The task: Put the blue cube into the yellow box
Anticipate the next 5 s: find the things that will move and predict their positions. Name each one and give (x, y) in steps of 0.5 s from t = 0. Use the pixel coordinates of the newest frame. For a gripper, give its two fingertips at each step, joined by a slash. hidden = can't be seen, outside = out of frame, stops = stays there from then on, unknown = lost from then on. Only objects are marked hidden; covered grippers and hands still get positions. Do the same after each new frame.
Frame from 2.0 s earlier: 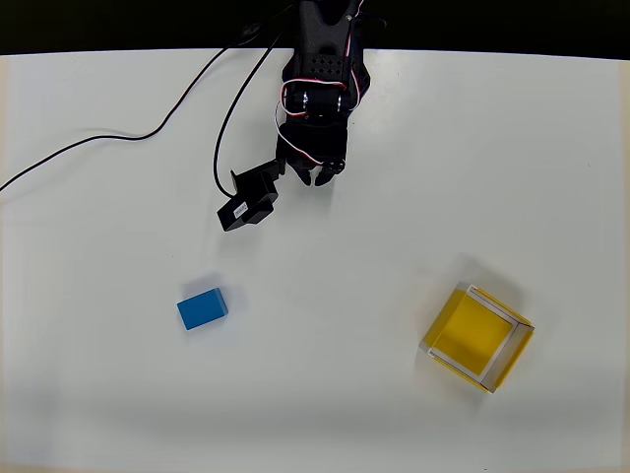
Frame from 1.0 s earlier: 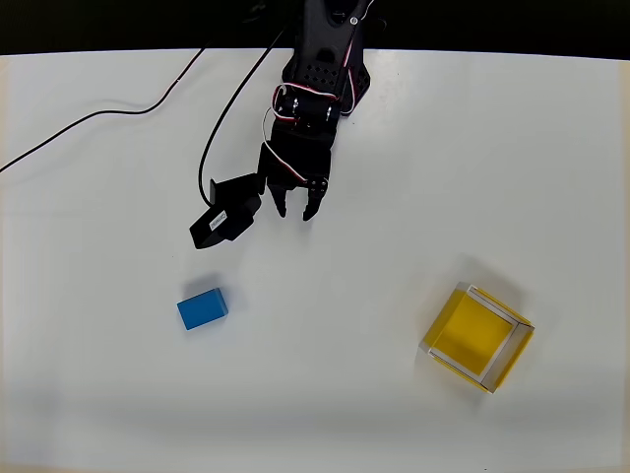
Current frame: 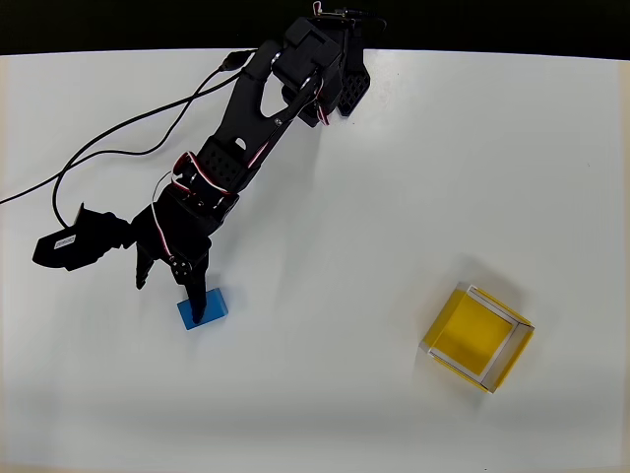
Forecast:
gripper: (141, 290)/(186, 326) (140, 303)/(175, 347) (147, 315)/(199, 342) (162, 313)/(218, 329) (171, 325)/(226, 349) (159, 295)/(190, 343) (181, 300)/(206, 351) (194, 290)/(208, 345) (192, 294)/(204, 349) (197, 290)/(206, 338) (199, 293)/(206, 324)

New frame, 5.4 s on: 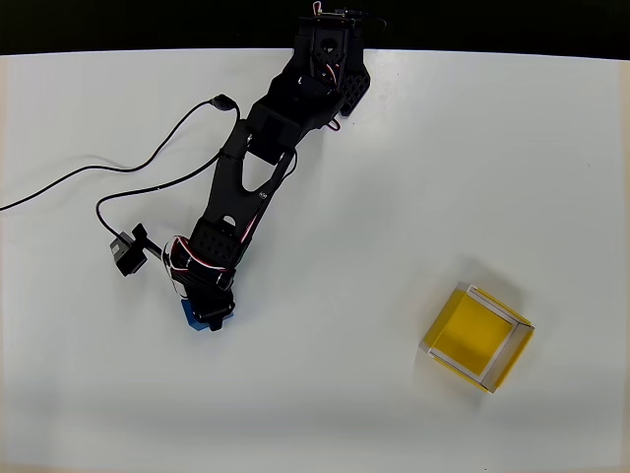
blue cube: (207, 310) (284, 330) (362, 349) (434, 354) (481, 359) (489, 348) (474, 344) (471, 349) stops
gripper: (207, 298)/(214, 322) (242, 332)/(261, 351) (342, 364)/(373, 365) (424, 375)/(453, 366) (474, 380)/(500, 367) (485, 366)/(510, 353) (484, 369)/(518, 353) (471, 383)/(492, 373) (380, 348)/(398, 346) (313, 259)/(326, 261) (303, 219)/(303, 219)

